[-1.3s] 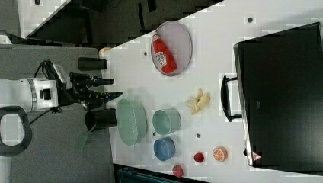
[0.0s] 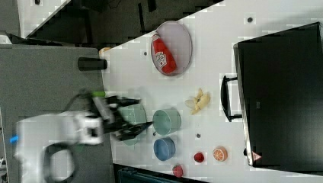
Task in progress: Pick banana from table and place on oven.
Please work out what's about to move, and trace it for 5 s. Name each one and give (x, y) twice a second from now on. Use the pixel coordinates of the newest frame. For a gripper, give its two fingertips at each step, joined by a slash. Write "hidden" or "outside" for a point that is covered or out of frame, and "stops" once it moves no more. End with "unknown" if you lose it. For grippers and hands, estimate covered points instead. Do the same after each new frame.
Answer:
peeled yellow plush banana: (199, 102) (199, 102) (199, 102) (200, 102) (188, 103) (161, 104) (142, 99) (152, 96) (231, 100) (251, 100) (259, 99)
black two-finger gripper: (140, 101)/(153, 123) (164, 96)/(176, 116) (186, 92)/(198, 109) (196, 96)/(204, 107) (187, 99)/(194, 106) (160, 100)/(167, 107) (141, 94)/(150, 103) (149, 91)/(159, 102) (227, 97)/(235, 109) (240, 96)/(251, 114) (241, 94)/(257, 117)

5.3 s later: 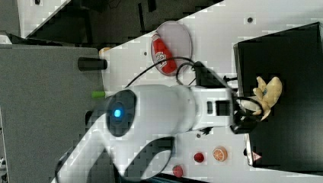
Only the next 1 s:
black two-finger gripper: (242, 93)/(260, 119) (164, 93)/(181, 117) (104, 94)/(121, 115)

